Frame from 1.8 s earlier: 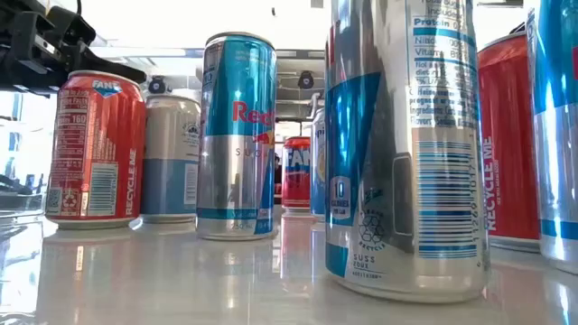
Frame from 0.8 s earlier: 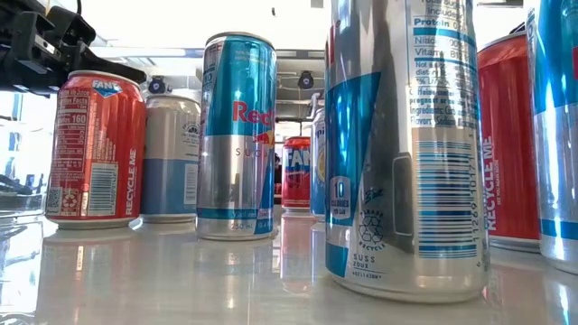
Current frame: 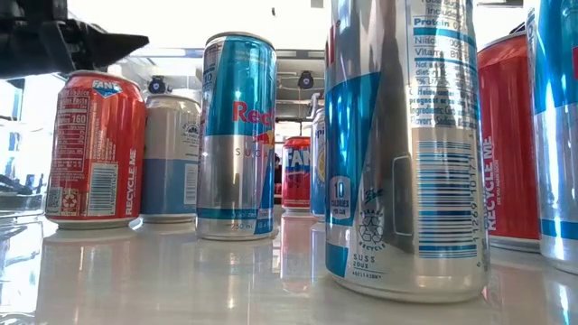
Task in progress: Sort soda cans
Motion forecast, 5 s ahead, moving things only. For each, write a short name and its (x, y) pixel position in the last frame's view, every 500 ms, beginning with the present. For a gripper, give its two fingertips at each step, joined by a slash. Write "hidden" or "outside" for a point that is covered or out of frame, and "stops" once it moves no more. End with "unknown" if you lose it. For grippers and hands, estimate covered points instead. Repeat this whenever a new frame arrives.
robot's left gripper: (149, 39)/(149, 39) (143, 20)/(143, 20) outside outside outside outside outside outside (115, 14)/outside (116, 50)/(62, 26) (139, 56)/(85, 42)

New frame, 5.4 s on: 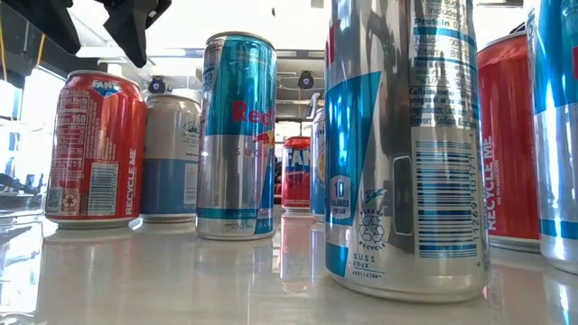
red Fanta can: (96, 150) (96, 150) (97, 150) (101, 150) (100, 150) (100, 150) (100, 150) (100, 150) (92, 140) (81, 127) (70, 115)
robot's left gripper: (146, 65)/(86, 54) (147, 66)/(88, 55) (137, 70)/(79, 51) (142, 98)/(87, 83) (140, 71)/(74, 45) (142, 75)/(63, 56) (161, 69)/(83, 69) (159, 81)/(73, 83) (154, 123)/(67, 128) (135, 127)/(64, 122) (133, 96)/(75, 75)

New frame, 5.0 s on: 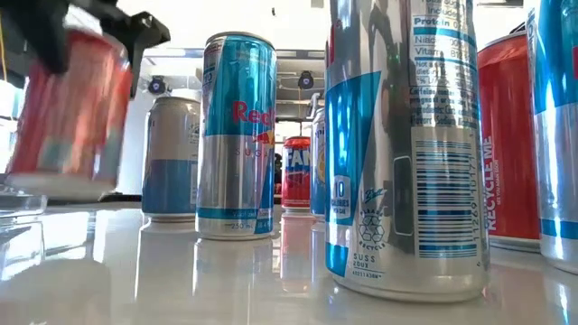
robot's left gripper: (133, 96)/(75, 75) (117, 33)/outside outside outside outside outside outside outside (262, 55)/(255, 42) (301, 123)/(295, 121) (305, 154)/(300, 152)

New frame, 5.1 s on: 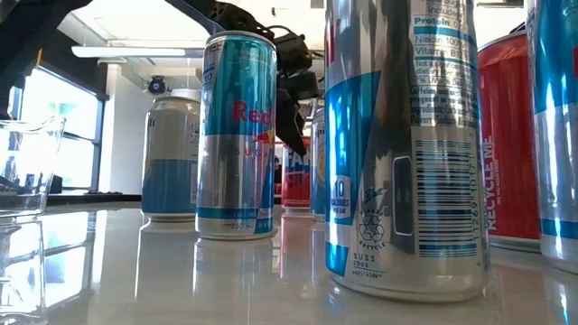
red Fanta can: (302, 174) (303, 174) (263, 51) (109, 3) hidden hidden hidden hidden hidden hidden hidden
robot's left gripper: (304, 156)/(299, 154) (305, 155)/(302, 152) (291, 34)/(287, 26) outside outside outside outside outside outside outside outside

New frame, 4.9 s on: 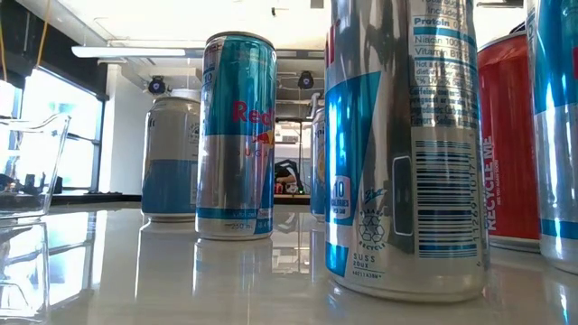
red Fanta can: hidden hidden hidden hidden hidden hidden hidden hidden (104, 25) (128, 116) (159, 138)
blue and silver Red Bull can: (238, 136) (238, 136) (238, 136) (238, 136) (238, 136) (238, 136) (238, 136) (238, 136) (238, 136) (247, 138) (261, 139)
robot's left gripper: outside (221, 20)/outside (213, 66)/(227, 52) (219, 59)/(229, 44) (219, 59)/(229, 45) (219, 59)/(229, 45) (219, 55)/(229, 40) outside outside (140, 20)/outside (126, 41)/outside
robot's right gripper: (454, 80)/(454, 80) outside (429, 9)/(424, 25) (444, 44)/(425, 78) (478, 116)/(448, 130) (463, 134)/(438, 141) (413, 18)/(407, 34) outside outside (149, 61)/(163, 95) (179, 88)/(185, 108)

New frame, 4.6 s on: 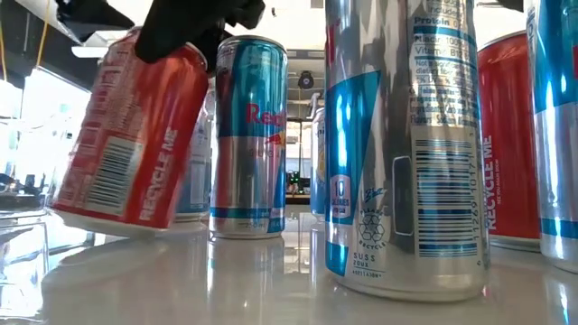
red Fanta can: (134, 134) (165, 139) (158, 141) (157, 142) (162, 142) (163, 141) (150, 138) (140, 135) (148, 135) (157, 136) (157, 135)
blue and silver Red Bull can: (249, 138) (264, 139) (264, 139) (264, 139) (264, 139) (265, 139) (270, 139) (273, 139) (274, 139) (276, 139) (279, 139)
robot's left gripper: (134, 24)/outside (126, 43)/outside (125, 40)/outside (134, 14)/outside (164, 56)/(117, 30) (178, 60)/(135, 41) (181, 70)/(146, 61) (161, 51)/(125, 38) (172, 53)/(108, 37) (180, 68)/(141, 64) (159, 35)/(118, 18)
robot's right gripper: (149, 65)/(163, 96) (176, 86)/(182, 106) (125, 37)/(145, 74) (179, 57)/(199, 77) (190, 76)/(212, 87) (202, 84)/(228, 90) (195, 97)/(220, 104) (190, 95)/(216, 106) (185, 99)/(214, 109) (194, 101)/(220, 112) (191, 99)/(220, 113)

